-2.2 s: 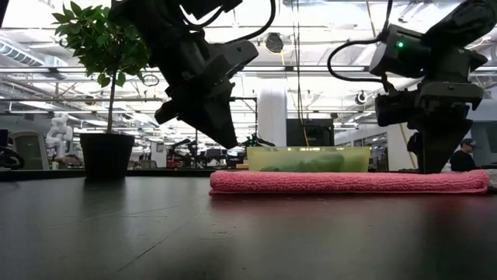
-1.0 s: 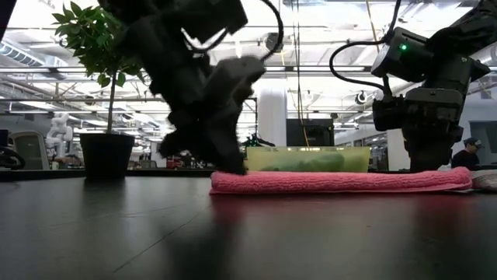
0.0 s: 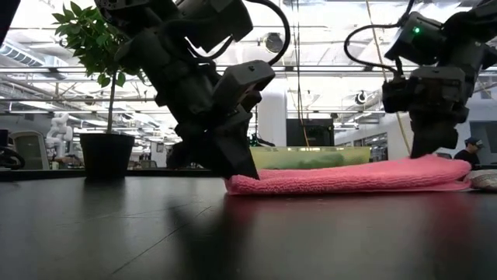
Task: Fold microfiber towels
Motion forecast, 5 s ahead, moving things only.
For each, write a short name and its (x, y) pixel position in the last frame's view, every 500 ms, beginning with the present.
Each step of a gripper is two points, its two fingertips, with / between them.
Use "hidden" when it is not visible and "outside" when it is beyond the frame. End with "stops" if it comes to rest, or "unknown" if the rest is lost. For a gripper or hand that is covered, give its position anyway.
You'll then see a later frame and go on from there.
pink microfiber towel: (351, 177) (349, 159) (323, 154) (296, 149) (294, 154) (288, 159) (283, 163) (280, 167) stops
left gripper: (250, 184)/(259, 181) (256, 183)/(265, 180) (259, 181)/(268, 178) (262, 180)/(271, 177) (230, 146)/(236, 143) (207, 157)/(214, 155) (198, 162)/(207, 160) (200, 163)/(209, 160) (203, 163)/(212, 160) (220, 151)/(228, 148) (255, 124)/(263, 120)
right gripper: (417, 164)/(412, 161) (380, 121)/(374, 117) (327, 108)/(322, 105) (273, 95)/(269, 92) (275, 104)/(271, 100) (263, 116)/(259, 113) (264, 129)/(261, 121) (275, 142)/(273, 128) (287, 156)/(281, 140) (297, 157)/(289, 147) (306, 136)/(301, 130)

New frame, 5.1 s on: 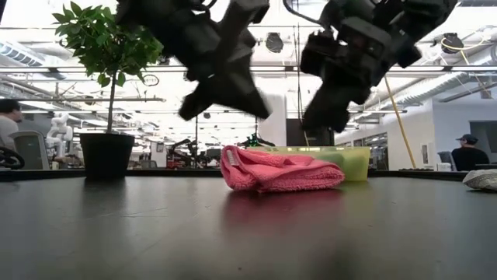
pink microfiber towel: (280, 170) (280, 170) (279, 173) (280, 174) (281, 175) (283, 176) (283, 175) (283, 177) (266, 177) (267, 175) (271, 175)
left gripper: (262, 119)/(269, 114) (240, 137)/(248, 132) (255, 163)/(263, 159) (250, 166)/(259, 162) (245, 170)/(254, 164) (240, 173)/(250, 166) (240, 173)/(250, 166) (238, 176)/(248, 170) (219, 187)/(229, 183) stops
right gripper: (308, 132)/(303, 127) (308, 132)/(304, 127) (308, 132)/(303, 128) (314, 144)/(308, 139) (320, 157)/(314, 151) (326, 169)/(319, 163) (308, 131)/(303, 127) (313, 173)/(306, 168) (302, 169)/(296, 164) (283, 123)/(279, 119) (282, 161)/(276, 157)

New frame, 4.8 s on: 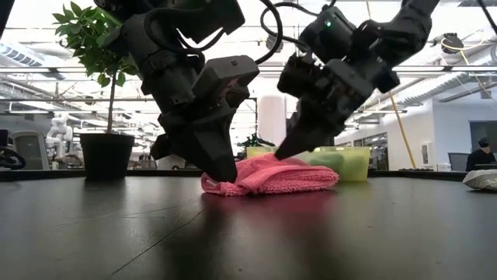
left gripper: (227, 185)/(236, 180) (217, 193)/(226, 188) (248, 143)/(255, 138) (266, 157)/(274, 152) (262, 171)/(271, 166) (254, 179)/(263, 174) (252, 181)/(261, 176) (253, 180)/(262, 175) (254, 178)/(263, 173) stops
right gripper: (280, 159)/(275, 156) (286, 163)/(279, 158) (287, 164)/(280, 159) (287, 165)/(279, 159) (294, 167)/(286, 162) (303, 170)/(296, 165) (306, 144)/(301, 140) (320, 152)/(315, 148) (337, 170)/(332, 166) (354, 188)/(349, 185) (297, 145)/(293, 142)

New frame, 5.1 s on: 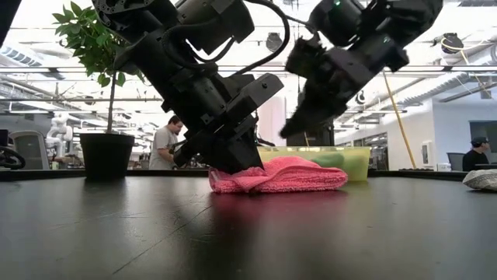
left gripper: (256, 176)/(265, 171) (256, 176)/(265, 171) (257, 175)/(266, 171) (257, 175)/(266, 171) (256, 176)/(266, 171) (257, 175)/(266, 170) (258, 174)/(267, 170) (258, 174)/(267, 170) (258, 174)/(267, 170) (258, 174)/(267, 170) (255, 158)/(264, 154)
right gripper: (284, 138)/(280, 135) (277, 175)/(271, 171) (284, 172)/(278, 168) (294, 156)/(288, 152) (306, 130)/(301, 126) (317, 134)/(312, 130) (329, 139)/(323, 134) (324, 152)/(318, 145) (310, 171)/(301, 162) (302, 175)/(293, 167) (306, 173)/(298, 167)

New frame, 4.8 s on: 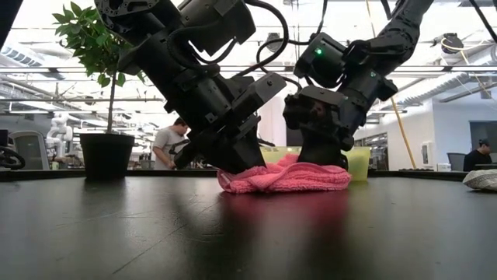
pink microfiber towel: (284, 176) (284, 174) (291, 134) (294, 101) (279, 107) (278, 120) (280, 137) (274, 149) (268, 155) stops
left gripper: (258, 174)/(267, 170) (252, 134)/(259, 130) (234, 131)/(241, 127) (217, 144)/(224, 140) (209, 148)/(217, 145) (207, 149)/(216, 146) (207, 149)/(216, 146) (208, 150)/(216, 147) stops
right gripper: (306, 173)/(298, 167) (306, 173)/(298, 167) (305, 117)/(305, 115) (298, 79)/(303, 78) (281, 91)/(287, 88) (278, 105)/(283, 102) (279, 124)/(283, 120) (273, 140)/(274, 136) (266, 152)/(262, 147) (274, 152)/(260, 145) (265, 142)/(259, 138)

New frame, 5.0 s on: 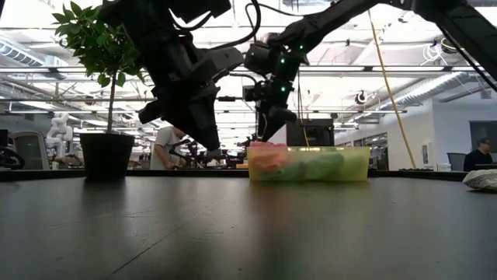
light grey waffle towel: (488, 180) (488, 180) (488, 180) (488, 180) (488, 180) (488, 180) (488, 180) (488, 180) (488, 180) (488, 181) (473, 176)
left gripper: (211, 151)/(219, 148) (211, 151)/(219, 148) (211, 151)/(219, 148) (211, 152)/(219, 149) (213, 151)/(220, 148) (216, 149)/(224, 146) (220, 147)/(228, 143) stops
right gripper: (265, 142)/(259, 138) (268, 149)/(263, 145) (266, 129)/(262, 126) (282, 96)/(278, 93) (357, 43)/(353, 40) outside outside outside outside outside outside

